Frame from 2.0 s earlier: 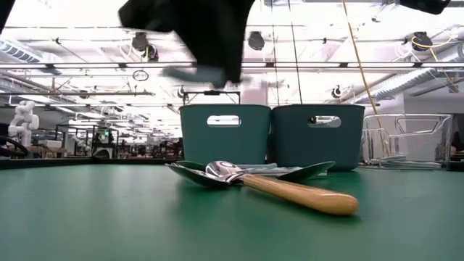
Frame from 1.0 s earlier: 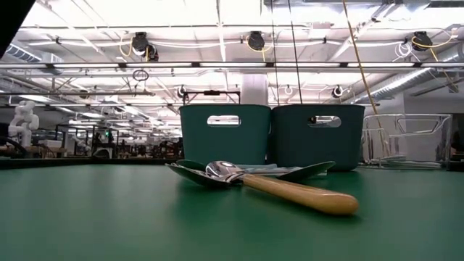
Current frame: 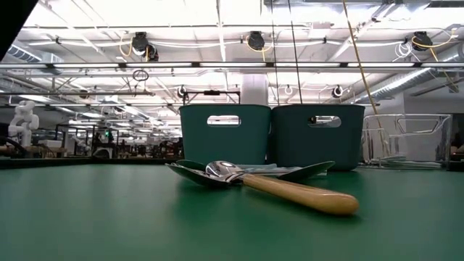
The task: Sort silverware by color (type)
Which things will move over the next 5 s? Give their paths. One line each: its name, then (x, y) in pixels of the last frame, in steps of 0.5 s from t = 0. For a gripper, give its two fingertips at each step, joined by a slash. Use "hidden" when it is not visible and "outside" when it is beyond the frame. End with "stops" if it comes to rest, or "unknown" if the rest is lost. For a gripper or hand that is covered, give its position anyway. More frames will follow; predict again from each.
gray plastic utensil: hidden hidden hidden hidden (317, 15) (309, 41) (300, 75) hidden hidden hidden hidden
robot's left gripper: outside outside outside outside outside outside (243, 3)/outside (237, 21)/(246, 11) (236, 21)/(246, 11) (236, 22)/(245, 12) (222, 24)/(229, 15)
robot's right gripper: outside outside outside outside outside (310, 25)/(310, 26) (298, 68)/(298, 68) (292, 110)/(292, 110) (294, 128)/(294, 128) (295, 131)/(298, 135) (287, 90)/(292, 97)

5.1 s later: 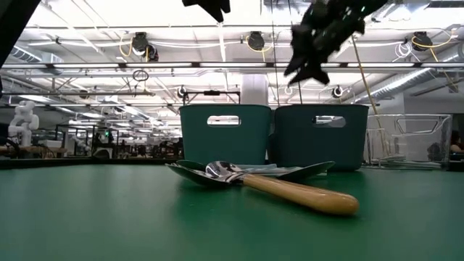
robot's left gripper: (222, 21)/(228, 12) (249, 9)/outside (252, 28)/(261, 5) (251, 53)/(265, 35) (270, 108)/(289, 95) (265, 154)/(288, 147) (260, 171)/(287, 165) (284, 131)/(309, 122) (257, 171)/(281, 168) (259, 163)/(285, 159) (263, 166)/(277, 164)
robot's right gripper: (288, 75)/(292, 82) (304, 17)/(308, 29) outside outside outside outside outside outside outside stops

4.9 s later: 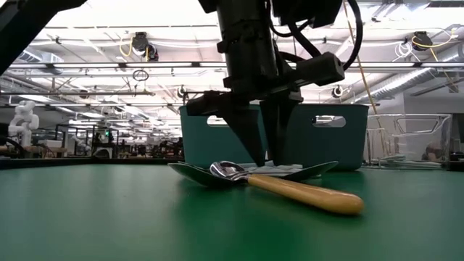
gray-handled metal spoon: (240, 170) (240, 170) (237, 169) (247, 119) (248, 66) (238, 33) (228, 0) (228, 0) (227, 0) (228, 0) (232, 0)
large gray-handled metal spoon: (243, 175) (241, 175) (235, 175) stops
robot's left gripper: (262, 164)/(277, 162) (261, 169)/(275, 168) (247, 173)/(259, 173) (268, 141)/(271, 140) (290, 62)/(292, 61) (287, 4)/(288, 2) outside outside outside outside outside

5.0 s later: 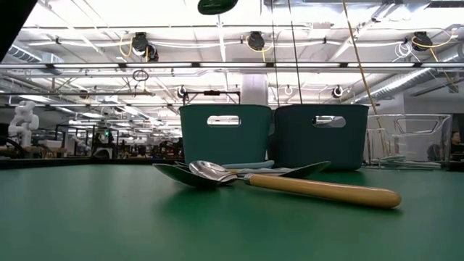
gray-handled metal spoon: (232, 0) (238, 0) (291, 15) (336, 49) (365, 82) (378, 120) (378, 143) (392, 164) stops
robot's left gripper: outside outside outside outside outside (221, 0)/outside outside outside outside (271, 13)/outside (304, 77)/(323, 66)
robot's right gripper: outside outside outside (355, 22)/(358, 23) (380, 56)/(382, 56) (386, 100)/(389, 100) (387, 111)/(392, 112) (372, 89)/(386, 94) (330, 13)/(336, 28) (372, 6)/(374, 25) outside

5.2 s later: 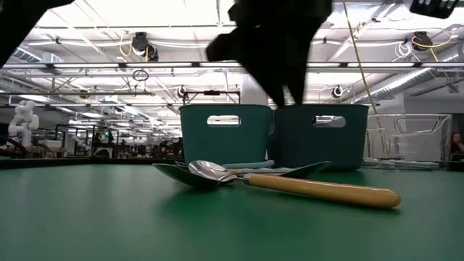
large gray-handled metal spoon: (232, 175) (232, 175) (232, 176) (236, 167) (245, 96) (273, 28) (311, 1) (323, 2) (326, 5) stops
robot's left gripper: (284, 103)/(299, 98) (249, 119)/(271, 113) (247, 163)/(275, 162) (259, 179)/(264, 179) (269, 90)/(272, 88) (312, 31)/(316, 27) outside outside outside outside outside

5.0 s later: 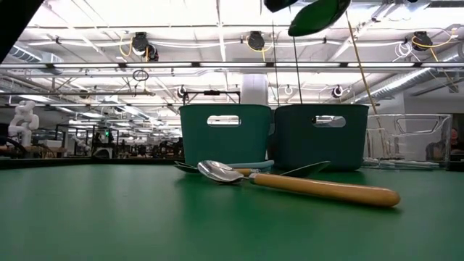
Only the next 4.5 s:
large gray-handled metal spoon: (327, 7) (343, 0) (362, 0) (353, 20) (344, 41) (365, 70) (389, 104) (387, 119) (382, 125) (379, 133)
robot's left gripper: outside outside outside outside outside (250, 7)/outside (250, 21)/(260, 3) (250, 29)/(259, 14) (257, 18)/outside (258, 8)/outside
robot's right gripper: outside outside outside outside (380, 9)/(381, 11) (394, 35)/(396, 37) (407, 77)/(410, 77) (405, 95)/(408, 95) (398, 101)/(402, 102) (398, 112)/(403, 112)

